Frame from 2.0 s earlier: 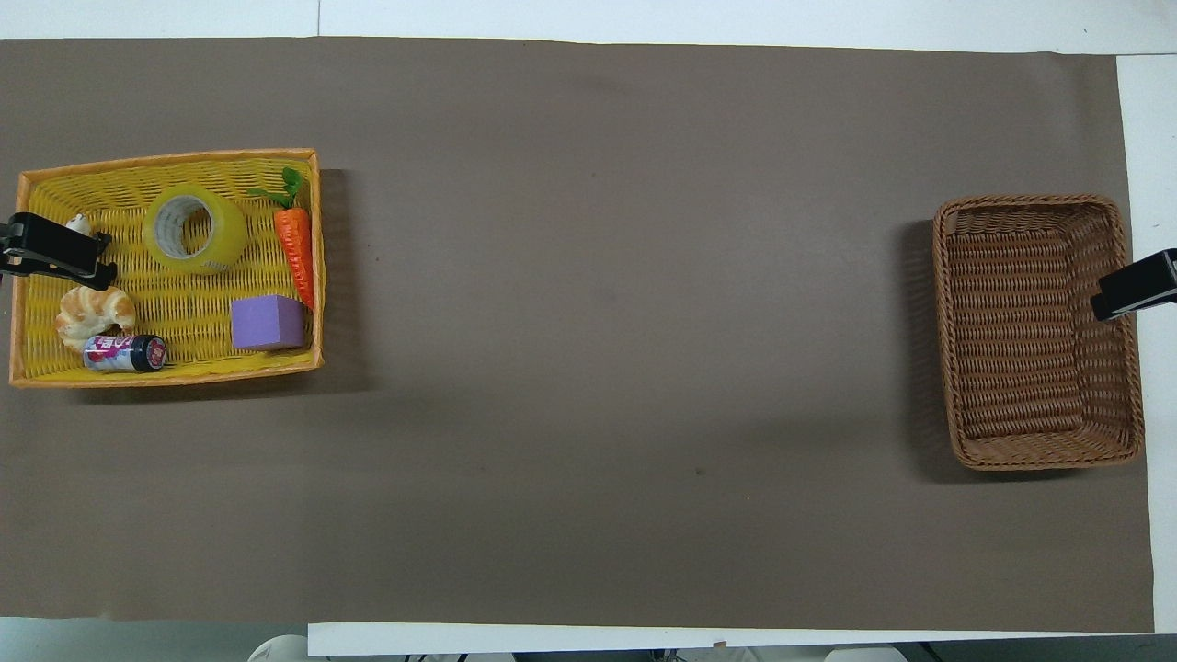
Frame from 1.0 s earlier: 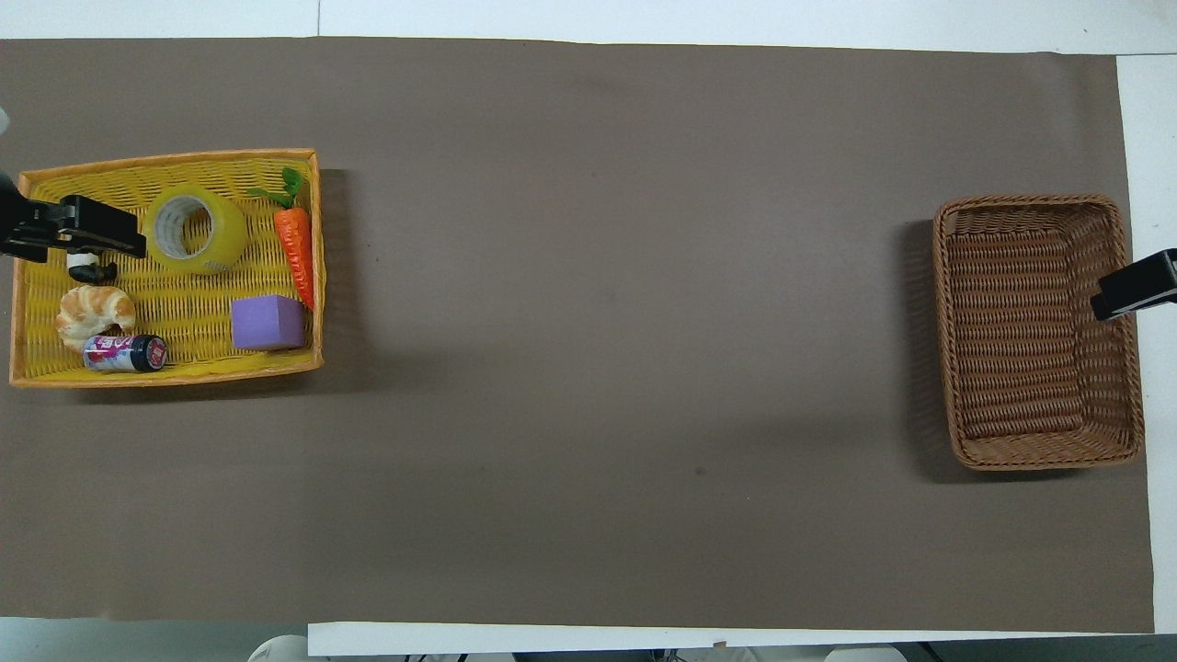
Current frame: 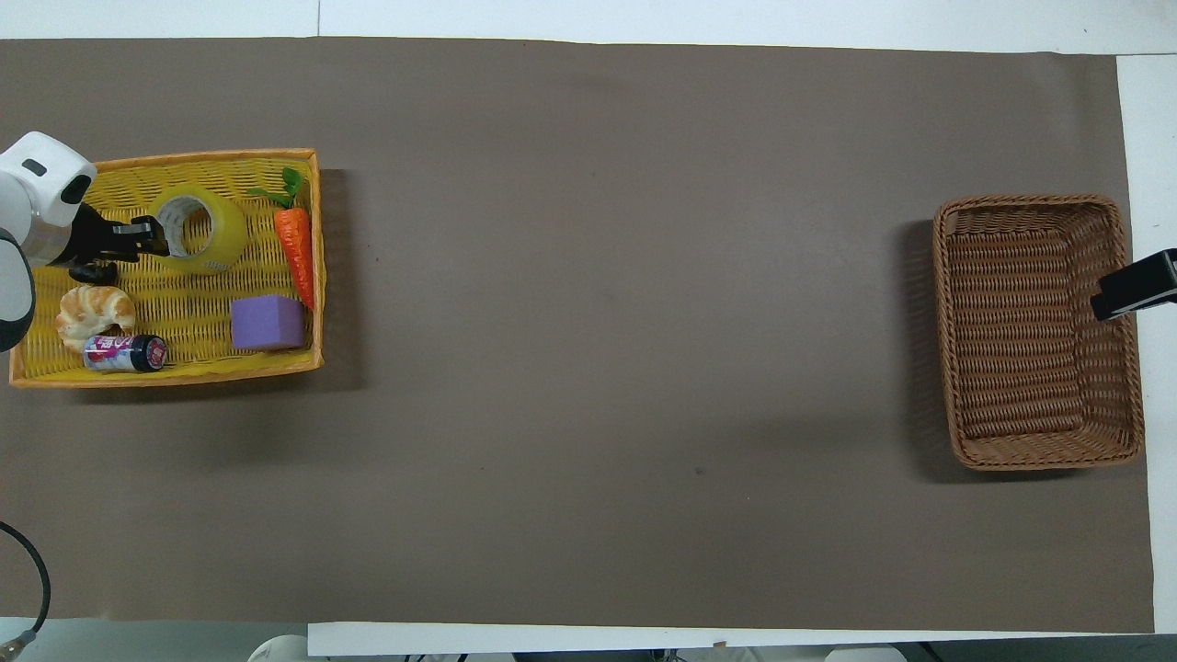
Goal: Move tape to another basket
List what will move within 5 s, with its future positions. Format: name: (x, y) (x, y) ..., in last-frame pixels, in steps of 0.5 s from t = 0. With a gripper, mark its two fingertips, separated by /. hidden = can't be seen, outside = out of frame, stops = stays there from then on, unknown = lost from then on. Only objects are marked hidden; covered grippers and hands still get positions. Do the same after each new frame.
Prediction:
yellow tape roll: (195, 230) (195, 230) (195, 230) (195, 231) (223, 196) (417, 212) (519, 249) (533, 255) (545, 262) stops
robot's left gripper: (160, 246)/(130, 253) (166, 234)/(139, 240) (181, 238)/(158, 243) (179, 241)/(165, 245) (183, 212)/(169, 215) (399, 228)/(383, 233) (511, 270)/(495, 274) (507, 269)/(491, 273) (519, 276)/(502, 280) stops
robot's right gripper: outside/(1101, 306) outside/(1101, 306) outside/(1101, 306) outside/(1101, 306) outside/(1101, 306) outside/(1101, 306) (1124, 262)/(1042, 268) (867, 202)/(848, 169) (633, 214)/(607, 175) (598, 239)/(571, 204) (585, 244)/(561, 215)

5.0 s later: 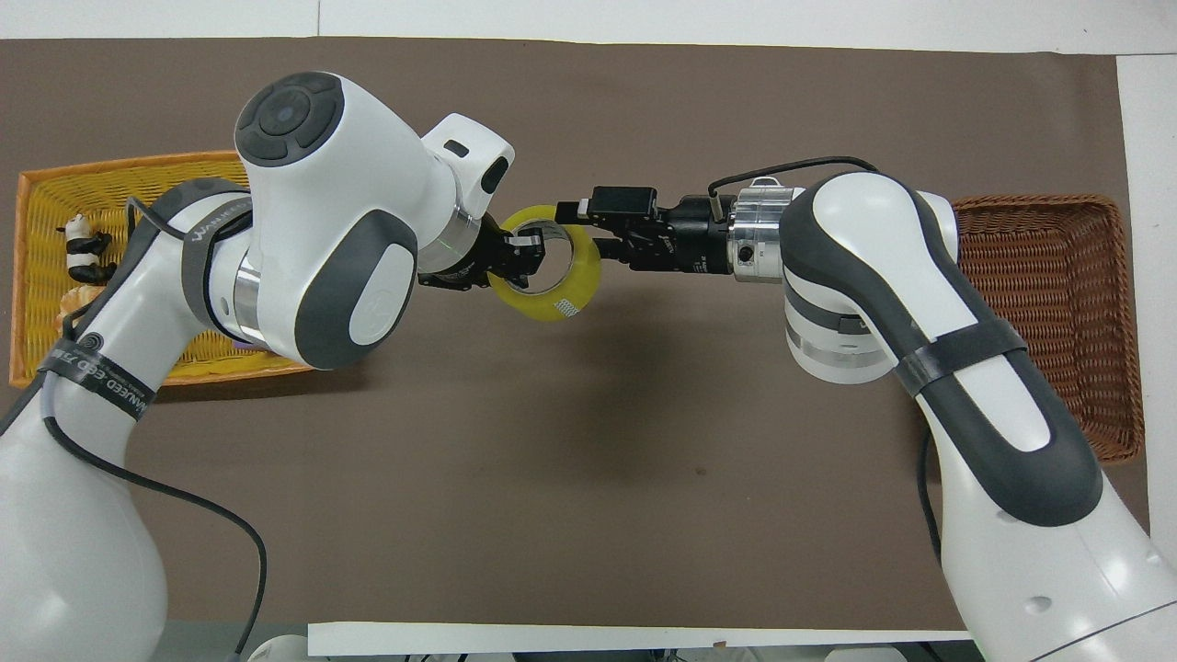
yellow tape roll: (546, 263) (546, 263) (547, 263) (565, 266) (760, 254) (1043, 299) (1027, 325) (1013, 338) (1018, 330) stops
robot's left gripper: (518, 277)/(502, 281) (518, 277)/(502, 281) (519, 278)/(503, 282) (529, 255)/(480, 270) (357, 173)/(283, 203) (143, 179)/(73, 208) (144, 180)/(74, 208) (109, 185)/(29, 212) (76, 235)/outside (85, 239)/outside (85, 248)/outside
robot's right gripper: (587, 245)/(561, 214) (578, 253)/(557, 230) (572, 252)/(556, 234) (586, 253)/(569, 236) (784, 239)/(772, 227) (1066, 282)/(1059, 277) (1048, 313)/(1041, 310) (1028, 321)/(1020, 320) (1057, 308)/(1035, 311) (1155, 253)/(1098, 286) outside/(1093, 294)

